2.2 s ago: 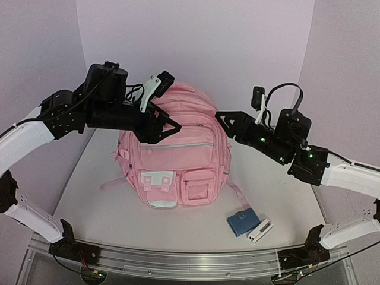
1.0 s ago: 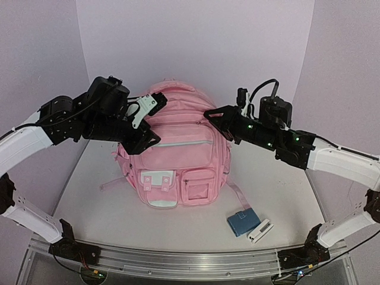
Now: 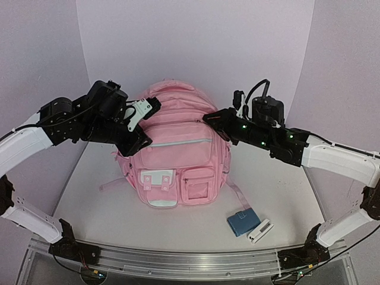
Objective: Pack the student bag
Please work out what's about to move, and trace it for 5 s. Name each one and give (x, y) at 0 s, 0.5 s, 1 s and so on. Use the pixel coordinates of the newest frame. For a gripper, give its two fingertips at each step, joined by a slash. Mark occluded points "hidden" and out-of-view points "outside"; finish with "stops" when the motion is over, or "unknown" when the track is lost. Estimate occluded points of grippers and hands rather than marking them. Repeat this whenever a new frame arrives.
blue wallet: (243, 222) (243, 222) (243, 222) (243, 222) (243, 222) (243, 222) (244, 222) (244, 221) (245, 211) (255, 161) (232, 127)
left gripper: (152, 141)/(148, 138) (149, 143)/(146, 139) (147, 140)/(144, 137) (151, 139)/(149, 136) (150, 141)/(148, 139) (149, 144)/(147, 142) (148, 147)/(146, 144) (152, 147)/(147, 145) (156, 139)/(151, 137) (177, 129)/(167, 125) (183, 125)/(180, 122)
right gripper: (202, 118)/(205, 117) (205, 112)/(208, 111) (218, 119)/(220, 118) (226, 136)/(228, 134) (226, 167)/(231, 162) (226, 198)/(235, 190) (227, 225)/(238, 214) (232, 227)/(240, 213) (239, 214)/(244, 206) (260, 154)/(263, 152) (247, 118)/(249, 118)

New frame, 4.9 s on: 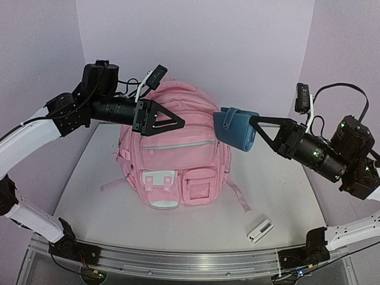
blue wallet: (236, 129) (209, 112) (196, 107) (193, 113) (190, 134) (183, 151) (187, 131) (191, 110) (187, 103) (180, 108) (174, 115)
left gripper: (184, 124)/(179, 122) (179, 132)/(181, 126) (176, 132)/(179, 125) (176, 124)/(172, 118) (176, 141)/(173, 138) (171, 155)/(169, 152) (166, 144)/(162, 138) (162, 134)/(156, 127) (161, 137)/(159, 134) (159, 140)/(156, 137) (157, 144)/(155, 141)
right gripper: (250, 121)/(252, 121) (227, 104)/(229, 104) (216, 98)/(218, 98) (215, 103)/(217, 103) (207, 114)/(217, 116) (186, 140)/(197, 130) (188, 129)/(195, 122) (191, 110)/(194, 107) (187, 103)/(190, 100) (180, 109)/(184, 105) (174, 116)/(178, 112)

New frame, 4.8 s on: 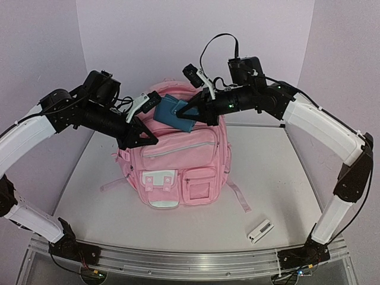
blue wallet: (176, 113) (171, 118) (171, 125) (180, 135) (189, 142) hidden hidden hidden hidden hidden hidden
white stapler: (260, 231) (260, 231) (260, 231) (260, 231) (260, 231) (260, 231) (260, 231) (260, 231) (260, 231) (259, 220) (258, 193)
left gripper: (158, 142)/(156, 139) (157, 146)/(154, 143) (156, 147)/(154, 144) (155, 147)/(153, 144) (154, 147)/(152, 144) (154, 144)/(151, 140) (154, 148)/(145, 137) (145, 145)/(135, 136) (143, 141)/(137, 136) (141, 137)/(136, 133) (139, 133)/(131, 129)
right gripper: (176, 115)/(180, 110) (171, 119)/(175, 115) (171, 126)/(174, 122) (179, 134)/(182, 130) (187, 139)/(190, 130) (192, 140)/(197, 122) (228, 132)/(235, 131) (247, 176)/(264, 181) (255, 203)/(272, 212) (258, 207)/(274, 217) (257, 180)/(269, 188)

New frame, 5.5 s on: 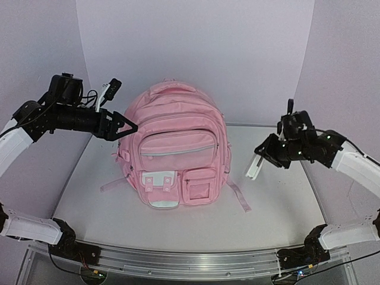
white stapler: (256, 164) (228, 129) (200, 111) (187, 121) (184, 132) hidden hidden hidden hidden hidden hidden
left gripper: (138, 129)/(125, 123) (145, 133)/(140, 129) (149, 136)/(146, 133) (149, 137)/(146, 134) (148, 138)/(145, 135) (146, 137)/(143, 134) (144, 135)/(141, 132) (140, 131)/(129, 126) stops
right gripper: (255, 151)/(263, 156) (225, 114)/(236, 118) (195, 96)/(207, 99) (181, 108)/(192, 110) (176, 125)/(188, 125) (184, 126)/(195, 127) (201, 120)/(211, 122) (226, 152)/(232, 151) (221, 158)/(227, 156) (219, 158)/(223, 155) (220, 155)/(223, 153)

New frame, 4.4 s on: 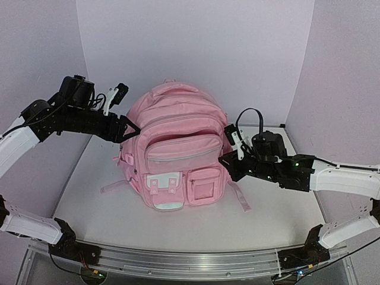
left gripper: (140, 131)/(129, 126) (141, 131)/(131, 126) (141, 129)/(132, 125) (141, 128)/(137, 126) (142, 128)/(140, 126) stops
right gripper: (218, 159)/(223, 156) (221, 155)/(223, 153) (219, 155)/(222, 153) (220, 152)/(222, 150) (221, 140)/(224, 138) (221, 132)/(224, 131) (214, 117)/(219, 118) (208, 103)/(214, 105) (199, 99)/(207, 101) (188, 113)/(195, 111) (188, 117)/(194, 113)

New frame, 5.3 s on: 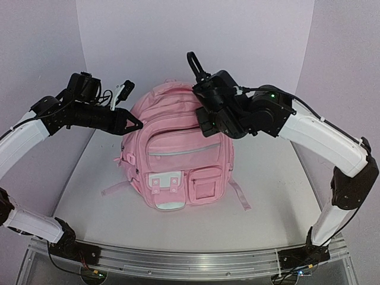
right gripper: (196, 111)/(202, 109) (222, 111)/(228, 111) (222, 121)/(227, 120) (224, 116)/(227, 116) (220, 120)/(223, 123) (216, 122)/(218, 126) (217, 120)/(220, 122) (215, 118)/(217, 118) (191, 119)/(193, 118) (158, 122)/(161, 122) (141, 129)/(144, 128)

